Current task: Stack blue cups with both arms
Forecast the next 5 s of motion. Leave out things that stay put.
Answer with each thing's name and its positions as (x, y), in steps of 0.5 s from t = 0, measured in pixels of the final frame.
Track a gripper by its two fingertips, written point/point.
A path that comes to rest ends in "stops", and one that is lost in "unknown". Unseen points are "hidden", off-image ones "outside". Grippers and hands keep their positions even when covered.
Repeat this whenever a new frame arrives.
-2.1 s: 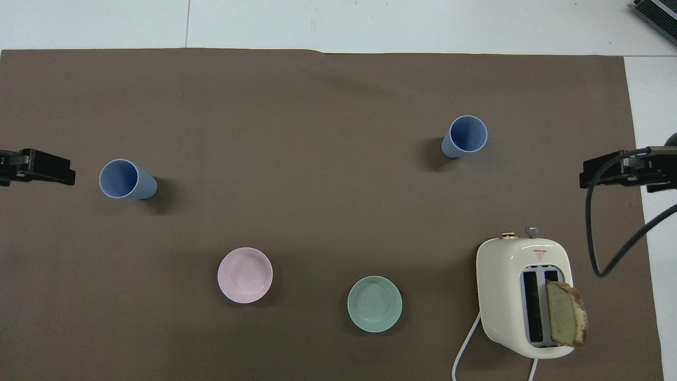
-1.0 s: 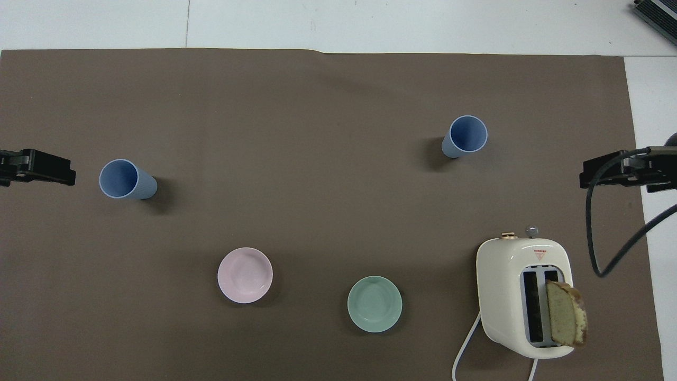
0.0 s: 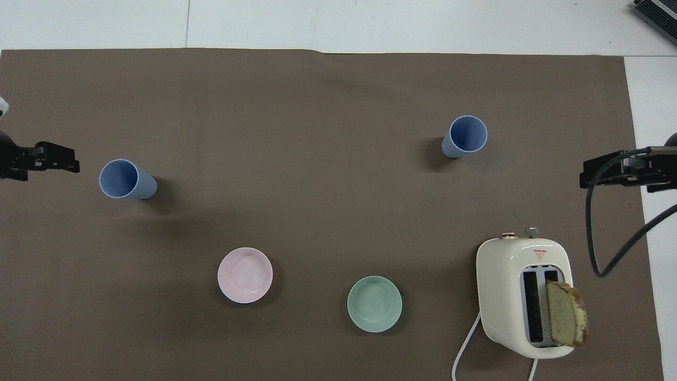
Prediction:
blue cup: (127, 180) (127, 180) (127, 180) (123, 173) (141, 155) (216, 148) (284, 157) (298, 162) (306, 172) (311, 175) (311, 176)
robot's left gripper: (71, 166)/(22, 174) (102, 174)/(61, 185) (121, 181)/(84, 194) (109, 185)/(106, 186) (101, 157)/(99, 157) (207, 155)/(205, 156) (276, 164)/(274, 164) (291, 173)/(289, 174) (293, 178)/(291, 178) (299, 179)/(295, 181) (277, 156)/(242, 170)

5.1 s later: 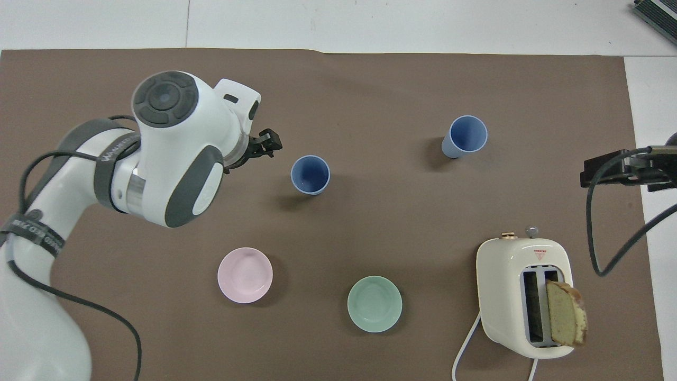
blue cup: (464, 137) (464, 137) (464, 137) (464, 137) (464, 137) (464, 137) (464, 137) (464, 137) (467, 134) (458, 130) (420, 139)
robot's left gripper: (268, 152)/(229, 167) (180, 148)/(132, 158) (130, 161)/(79, 167) (98, 172)/(42, 177) (68, 175)/(5, 180) (63, 182)/outside stops
robot's right gripper: (649, 183)/(585, 180) (647, 176)/(583, 173) (618, 157)/(560, 154) (584, 139)/(532, 137) (546, 129)/(501, 128) (523, 136)/(482, 135) (511, 134)/(472, 133) (502, 137)/(473, 137) (486, 136)/(484, 136) (479, 127)/(477, 127) (420, 146)/(417, 146)

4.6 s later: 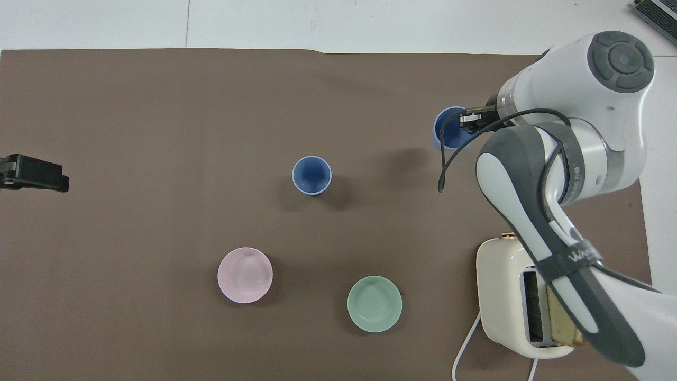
blue cup: (455, 129) (408, 143) (356, 159) (315, 172) (304, 176) (304, 167) (307, 162) (307, 163) (308, 168) (310, 174) (310, 174)
robot's right gripper: (470, 130)/(468, 130) (403, 154)/(400, 154) (364, 170)/(362, 170) (333, 178)/(331, 178) (330, 180)/(328, 180) (330, 169)/(327, 168) (334, 166)/(331, 166) (333, 168)/(330, 167) (339, 169)/(319, 167) (399, 160)/(351, 153) (576, 169)/(518, 165)

